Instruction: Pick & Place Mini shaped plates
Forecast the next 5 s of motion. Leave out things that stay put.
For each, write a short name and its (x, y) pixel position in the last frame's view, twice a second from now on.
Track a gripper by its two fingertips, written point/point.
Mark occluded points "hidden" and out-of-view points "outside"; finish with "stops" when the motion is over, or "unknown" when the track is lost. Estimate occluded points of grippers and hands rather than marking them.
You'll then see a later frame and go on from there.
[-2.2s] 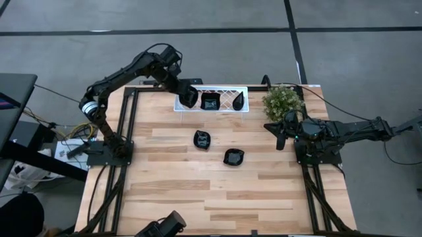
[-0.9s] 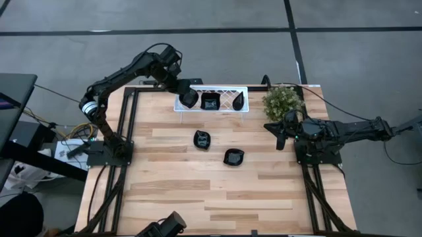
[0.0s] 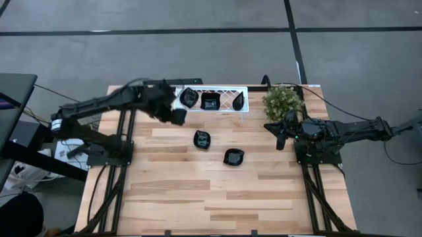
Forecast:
left gripper: (183, 116)/(178, 118) (194, 136)/(189, 138) (196, 137)/(191, 139) (199, 139)/(193, 140) (199, 140)/(193, 141) (199, 140)/(193, 141) (199, 140)/(193, 140) (198, 138)/(193, 139) (197, 138)/(195, 139) (197, 140)/(195, 141) (197, 142)/(195, 143)

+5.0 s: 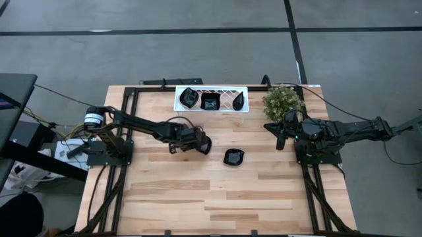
black mini plate: (203, 145) (199, 151) (200, 154) (199, 136) (195, 110) (188, 92) (187, 86) (191, 84) (189, 93) (189, 97) (189, 97)
left gripper: (197, 142)/(195, 143) (194, 148)/(192, 149) (194, 151)/(193, 152) (193, 134)/(191, 135) (190, 109)/(188, 111) (183, 91)/(181, 92) (182, 84)/(180, 85) (186, 82)/(184, 84) (184, 91)/(183, 92) (184, 94)/(182, 95) (184, 94)/(182, 96)

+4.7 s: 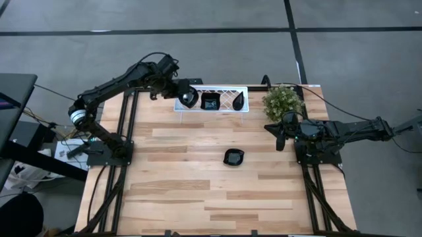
left gripper: (184, 94)/(182, 95) (185, 93)/(181, 96) (184, 92)/(180, 95) (179, 92)/(175, 96) (187, 108)/(184, 111) (193, 126)/(191, 129) (188, 137)/(185, 139) (178, 136)/(176, 138) (173, 136)/(172, 138) stops
right gripper: (264, 126)/(264, 128) (264, 126)/(264, 128) (264, 126)/(264, 128) (263, 127)/(263, 129) (260, 133)/(260, 134) (253, 140)/(253, 142) (246, 145)/(248, 147) (243, 152)/(247, 153) (238, 156)/(244, 157) stops

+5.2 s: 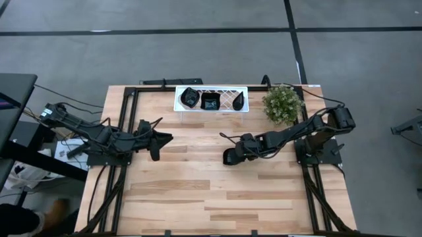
black mini plate: (233, 157) (233, 157) (233, 157) (230, 158) (225, 158) (217, 157) (208, 155) (193, 158) (187, 158) stops
left gripper: (173, 137)/(172, 138) (173, 137)/(172, 138) (173, 137)/(172, 138) (173, 137)/(172, 138) (174, 138)/(172, 139) (174, 141)/(173, 142) (175, 144)/(175, 145) (179, 151)/(177, 152) (182, 154)/(180, 156) stops
right gripper: (237, 156)/(242, 156) (239, 156)/(241, 156) (239, 155)/(241, 155) (235, 156)/(237, 156) (231, 156)/(233, 156) (223, 154)/(225, 154) (214, 152)/(216, 153) (198, 156)/(200, 157) (193, 157)/(194, 157) (191, 156)/(193, 157) (189, 155)/(193, 156)

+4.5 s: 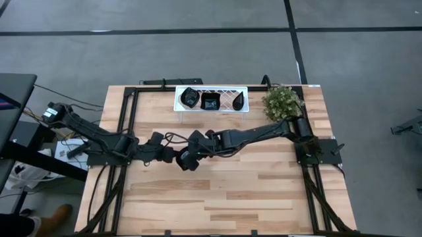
black mini plate: (186, 158) (185, 157) (183, 157) (182, 157) (181, 156) (183, 146) (185, 125) (190, 106) (190, 98) stops
left gripper: (181, 153)/(179, 155) (180, 154)/(179, 155) (179, 155)/(178, 156) (178, 156)/(177, 157) (177, 156)/(176, 157) (178, 145)/(178, 146) (181, 124)/(180, 125) (185, 105)/(185, 107) (187, 96)/(185, 97) stops
right gripper: (191, 156)/(193, 157) (189, 155)/(193, 156) (190, 153)/(195, 154) (196, 150)/(201, 152) (207, 148)/(212, 150) (221, 143)/(226, 147) (234, 137)/(235, 142) (245, 134)/(244, 140) (253, 132)/(253, 138) (256, 132)/(256, 136) (257, 131)/(257, 136)

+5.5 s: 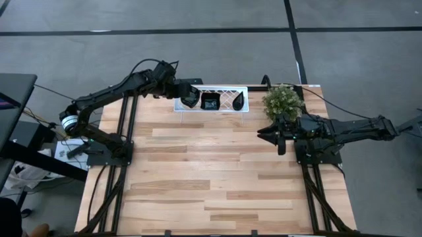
left gripper: (187, 92)/(185, 95) (187, 92)/(184, 96) (187, 92)/(183, 96) (186, 93)/(182, 98) (181, 98)/(178, 102) (181, 111)/(181, 115) (175, 124)/(176, 128) (167, 131)/(167, 135) (163, 133)/(163, 137) stops

